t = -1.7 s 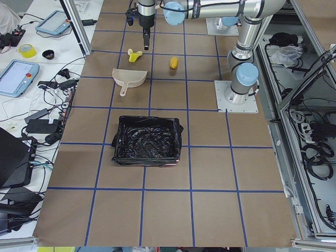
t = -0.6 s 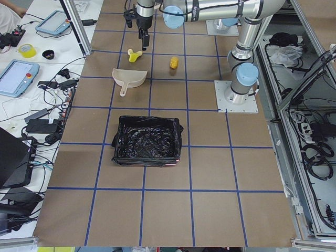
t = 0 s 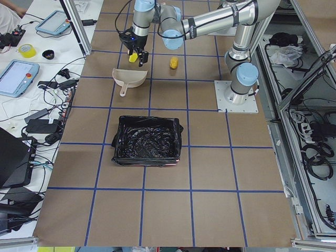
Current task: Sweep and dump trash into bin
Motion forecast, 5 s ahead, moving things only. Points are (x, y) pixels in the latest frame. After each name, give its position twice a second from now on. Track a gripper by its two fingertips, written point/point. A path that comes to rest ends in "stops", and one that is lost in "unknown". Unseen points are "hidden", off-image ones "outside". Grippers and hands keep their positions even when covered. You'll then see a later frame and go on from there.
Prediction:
beige dustpan: (129, 79) (129, 79) (129, 79) (129, 79) (129, 79) (129, 79) (130, 78) (131, 75) (133, 73) stops
robot's left gripper: (140, 66)/(130, 56) (137, 74)/(125, 66) (133, 82)/(119, 77) (130, 89)/(116, 85) (130, 91)/(116, 88) (130, 94)/(117, 91) (124, 94)/(119, 93) (121, 88)/(116, 87) (124, 83)/(119, 81) stops
robot's right gripper: outside outside outside (158, 0)/outside (160, 9)/(157, 3) (161, 9)/(158, 4) (161, 9)/(158, 4) (161, 10)/(159, 6) (161, 9)/(160, 7) (160, 5)/(159, 3) (158, 13)/(158, 11)

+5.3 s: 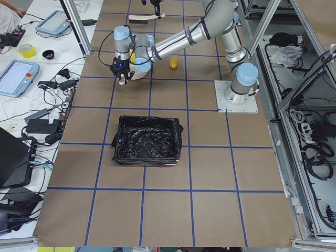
beige hand brush: (144, 18) (144, 28) (145, 38) (143, 43) (142, 48) (141, 42) (140, 37) (141, 42) (141, 48) (143, 46) (144, 42)
yellow and green sponge: (134, 57) (134, 57) (134, 57) (133, 60) (132, 62) (131, 64) (131, 66) hidden hidden hidden (130, 69)
curved croissant: (134, 52) (134, 52) (134, 52) hidden hidden hidden hidden hidden hidden hidden (136, 67)
robot's right gripper: (159, 21)/(159, 19) (161, 32)/(161, 31) (160, 39)/(160, 37) (157, 44)/(157, 42) (157, 52)/(156, 50) (155, 44)/(155, 43) (153, 38)/(154, 36) (154, 44)/(155, 42) (158, 55)/(158, 54) (156, 56)/(156, 54) (156, 49)/(155, 47)

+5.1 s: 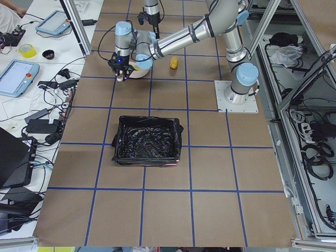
beige dustpan: (133, 69) (145, 74) (157, 78) (161, 78) (165, 78) (169, 79) stops
beige hand brush: (144, 40) (159, 36) (173, 32) (173, 41) (173, 50) (173, 58) (175, 57) (177, 56) (180, 55) (182, 58) (185, 61)
yellow and green sponge: (130, 69) (141, 72) (151, 75) (156, 76) (161, 76) (165, 77) stops
curved croissant: (136, 67) (148, 71) (159, 75) (164, 76) (168, 77) (173, 77) stops
orange-yellow bread roll: (174, 62) hidden hidden hidden hidden (173, 70) hidden hidden hidden hidden hidden
robot's left gripper: (123, 81)/(119, 80) (128, 87)/(123, 85) (144, 90)/(139, 88) (157, 91)/(152, 90) stops
robot's right gripper: (158, 45)/(158, 43) (177, 34)/(177, 32) (189, 34)/(190, 31) (191, 45)/(192, 42) (189, 59)/(191, 57) (186, 65)/(187, 63) (180, 67)/(180, 65) (178, 58)/(179, 56) (187, 57)/(190, 54) (195, 60)/(198, 58) (201, 63)/(204, 61)

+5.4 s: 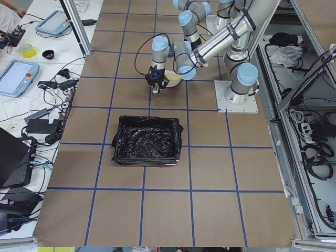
beige dustpan: (168, 79) (168, 78) (168, 78) (167, 78) (162, 71) (157, 68) (154, 78) (150, 88) (147, 102) (143, 116) (136, 125)
beige hand brush: (187, 64) (183, 62) (179, 61) (175, 60) (161, 42) (150, 27) (146, 20) (143, 12) stops
yellow and green sponge: (164, 77) hidden hidden hidden hidden hidden hidden (138, 90) (137, 100) (136, 110) hidden
curved croissant: (172, 77) (171, 77) (171, 76) (171, 76) (165, 69) (159, 67) (155, 78) (152, 90) (149, 105) (146, 121) (140, 130)
orange-yellow bread roll: hidden hidden hidden (167, 74) (162, 65) (157, 62) (154, 72) (150, 82) (148, 97) (148, 112) (147, 124)
robot's left gripper: (158, 93)/(154, 91) (158, 93)/(154, 91) (158, 93)/(153, 91) (158, 92)/(153, 90) (155, 88)/(150, 86) (147, 79)/(142, 77) (136, 86)/(131, 84) (130, 104)/(125, 101) (127, 123)/(121, 119) (119, 140)/(114, 135) (109, 151)/(104, 145)
robot's right gripper: (202, 68)/(205, 66) (199, 73)/(201, 70) (196, 75)/(197, 73) (190, 68)/(192, 66) (176, 46)/(178, 44) (160, 27)/(161, 25) (153, 15)/(154, 13) (154, 11)/(155, 9) (155, 10)/(155, 7) stops

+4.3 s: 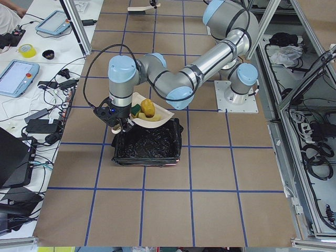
beige dustpan: (145, 112) (139, 121) (133, 131) (126, 136) (122, 130) (117, 124) (118, 125) (119, 127) (119, 127) (119, 125) (119, 123)
yellow and green sponge: (136, 110) hidden hidden hidden hidden hidden hidden (129, 128) (129, 129) (131, 132) (132, 134)
curved croissant: (149, 117) (143, 126) (137, 136) (134, 143) (139, 145) (144, 148) (146, 148) (149, 148) stops
orange-yellow bread roll: (148, 108) (147, 119) (147, 130) (148, 138) (157, 135) (166, 131) stops
robot's left gripper: (123, 133)/(117, 128) (114, 148)/(109, 143) (102, 150)/(98, 144) (92, 140)/(90, 133) (90, 130)/(91, 122) (90, 114)/(93, 106) (96, 104)/(100, 97) (100, 105)/(104, 99) (104, 103)/(108, 98) (106, 103)/(111, 98) (105, 97)/(109, 91)
robot's right gripper: (155, 10)/(155, 7) (155, 10)/(155, 6) (154, 9)/(154, 4) outside outside outside outside outside outside stops

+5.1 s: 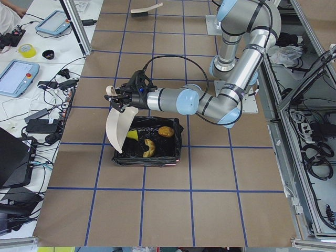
beige dustpan: (119, 123) (124, 111) (127, 96) (130, 81) (135, 74) (131, 75) (127, 77) (126, 78) (129, 79) stops
robot's left gripper: (105, 97)/(109, 91) (102, 96)/(104, 89) (100, 84)/(100, 78) (106, 80)/(103, 74) (117, 82)/(112, 78) (121, 88)/(116, 85) (121, 94)/(115, 93) (123, 95)/(117, 94) (125, 95)/(120, 95) stops

